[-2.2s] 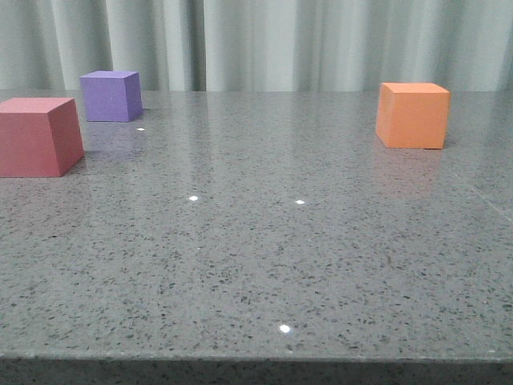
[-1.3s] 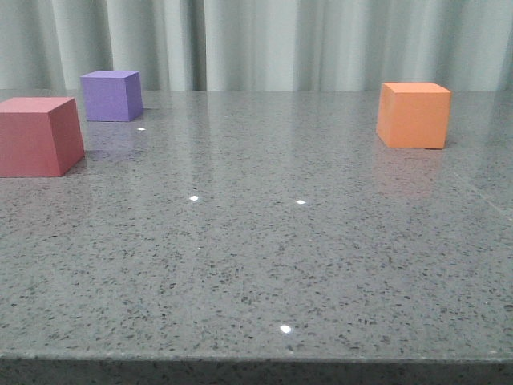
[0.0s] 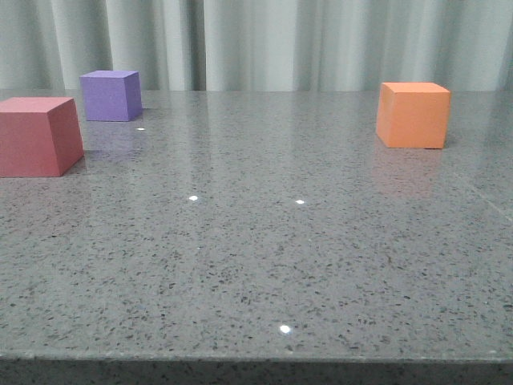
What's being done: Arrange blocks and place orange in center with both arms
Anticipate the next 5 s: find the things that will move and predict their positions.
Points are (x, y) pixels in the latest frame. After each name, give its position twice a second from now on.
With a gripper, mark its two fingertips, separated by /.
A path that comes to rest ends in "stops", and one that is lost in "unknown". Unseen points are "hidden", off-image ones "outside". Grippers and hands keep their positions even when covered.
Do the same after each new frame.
orange block: (413, 115) (413, 115) (413, 115) (413, 115) (388, 101) (326, 68) (255, 94) (236, 113) stops
robot's right gripper: outside outside (403, 32)/(460, 38) (393, 71)/(447, 74) (391, 101)/(432, 103) (304, 53)/(344, 58) (221, 84)/(262, 87) (207, 94)/(261, 97) (218, 36)/(274, 39) outside outside

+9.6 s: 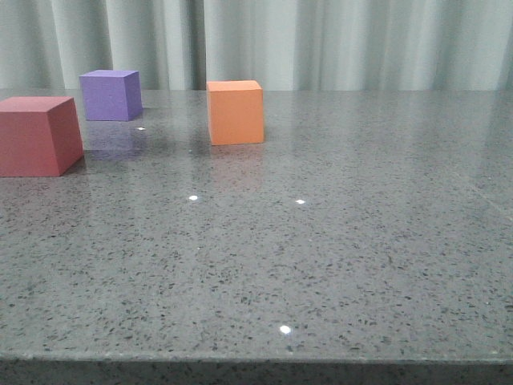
orange block: (236, 113) (236, 113) (236, 113) (234, 103) hidden (71, 1) (54, 44) (72, 96) (82, 109) stops
robot's left gripper: outside (206, 27)/(264, 19) (212, 71)/(267, 68) (221, 101)/(261, 100) outside outside (36, 30)/(77, 30) (67, 87)/(103, 85) (64, 102)/(113, 101) (34, 5)/(93, 0) outside

